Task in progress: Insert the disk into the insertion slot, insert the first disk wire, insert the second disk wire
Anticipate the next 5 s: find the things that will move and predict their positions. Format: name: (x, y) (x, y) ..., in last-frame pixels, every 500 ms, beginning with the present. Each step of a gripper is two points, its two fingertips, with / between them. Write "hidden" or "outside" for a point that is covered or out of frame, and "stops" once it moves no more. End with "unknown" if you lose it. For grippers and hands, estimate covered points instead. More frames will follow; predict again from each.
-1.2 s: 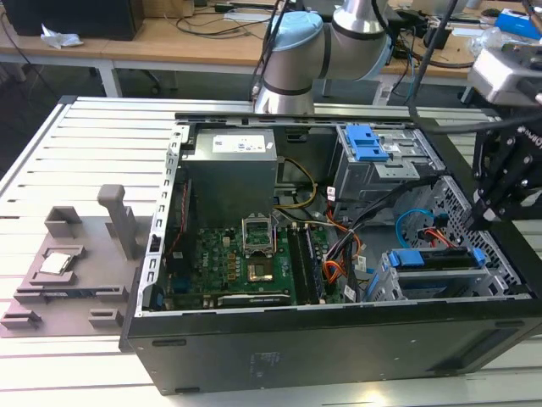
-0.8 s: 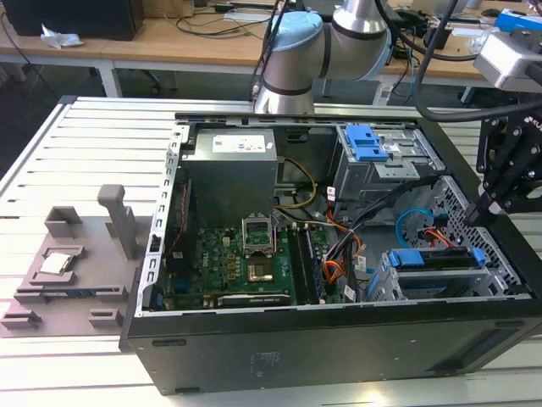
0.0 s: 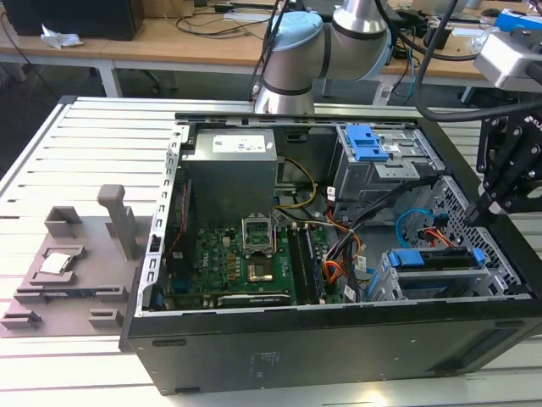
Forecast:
gripper: (482, 214)/(482, 214) (478, 208)/(486, 220) (476, 205)/(488, 223) (465, 203)/(479, 220) (444, 201)/(456, 218) (434, 206)/(446, 223) (433, 208)/(446, 225) (438, 216)/(441, 220) (441, 224)/(444, 228) (439, 231)/(442, 235) (440, 240)/(443, 244)

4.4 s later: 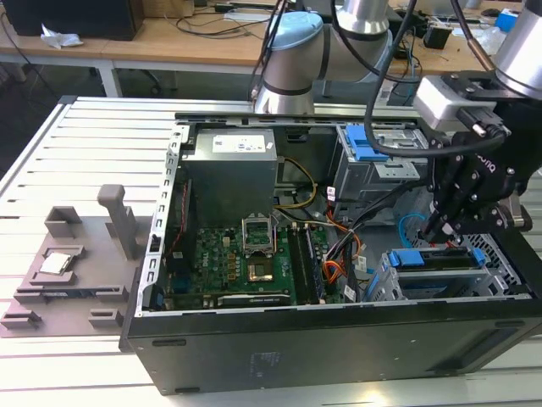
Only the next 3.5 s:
gripper: (438, 229)/(441, 233) (440, 239)/(443, 243) (441, 240)/(444, 244) (440, 242)/(442, 246) (439, 245)/(442, 249) (438, 243)/(443, 251) (451, 226)/(454, 230) (463, 212)/(463, 213)

